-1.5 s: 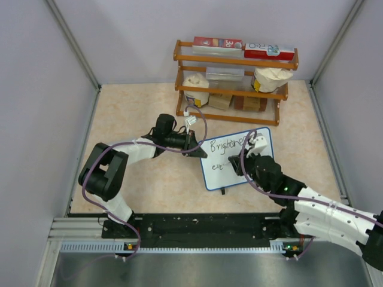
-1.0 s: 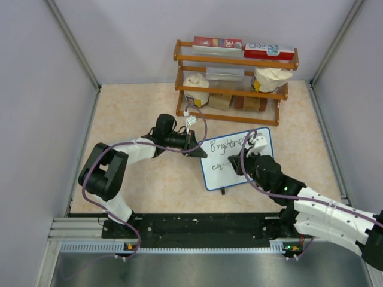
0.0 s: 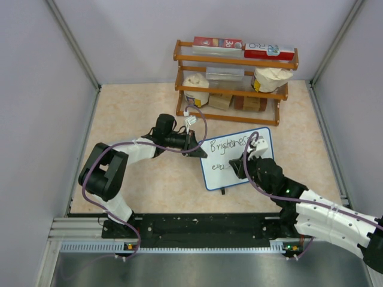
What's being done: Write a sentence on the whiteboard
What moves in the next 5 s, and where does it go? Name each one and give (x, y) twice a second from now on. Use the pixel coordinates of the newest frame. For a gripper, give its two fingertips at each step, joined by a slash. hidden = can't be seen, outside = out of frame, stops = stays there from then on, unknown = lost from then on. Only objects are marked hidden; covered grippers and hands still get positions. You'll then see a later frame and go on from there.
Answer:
white marker pen: (233, 164) (234, 163) (235, 160) (236, 159) (237, 160) (237, 160) (238, 161) (240, 163) (240, 161) stops
robot's right gripper: (231, 160)/(232, 160) (232, 159)/(233, 158) (233, 157)/(234, 156) (234, 156)/(235, 156) (235, 156)/(236, 156) (236, 155)/(237, 155) (236, 157)/(238, 157) (238, 159)/(239, 159) (239, 158)/(240, 158) (238, 155)/(239, 155) (239, 155)/(240, 155)

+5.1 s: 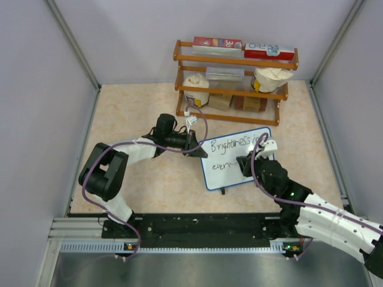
white marker pen: (241, 160) (240, 161) (240, 164) (239, 165) (242, 161) (248, 155) (251, 159) (251, 158) (249, 158) (249, 162) (252, 160)
robot's right gripper: (239, 157)/(240, 156) (238, 158)/(239, 158) (238, 161)/(239, 161) (237, 165)/(238, 165) (236, 157)/(237, 157) (247, 150)/(248, 150) (249, 157)/(250, 157) (249, 155)/(250, 155) (247, 156)/(248, 156) (247, 160)/(248, 159) (250, 158)/(251, 158)

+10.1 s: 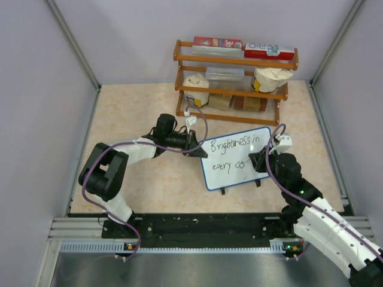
blue-framed whiteboard: (238, 158) (238, 158) (238, 158) (238, 158) (238, 158) (237, 158) (232, 158) (227, 158) stops
white marker pen: (253, 157) (253, 155) (258, 156) (259, 157) (259, 156) (259, 156) (256, 157) (252, 156) (248, 154) (245, 155) (244, 157)
robot's left gripper: (207, 156)/(207, 156) (207, 156)/(207, 156) (207, 156)/(207, 156) (204, 159)/(207, 161) (204, 170)/(207, 172) (212, 171)/(212, 172) (205, 170)/(206, 170) (198, 170)/(198, 170) stops
robot's right gripper: (251, 154)/(252, 154) (251, 153)/(252, 153) (256, 153)/(257, 153) (257, 155)/(258, 154) (258, 155)/(259, 155) (258, 154)/(259, 153) (255, 155)/(256, 155) (251, 153)/(251, 153) (245, 153)/(246, 152) (243, 152)/(244, 151) (242, 153)/(243, 153)

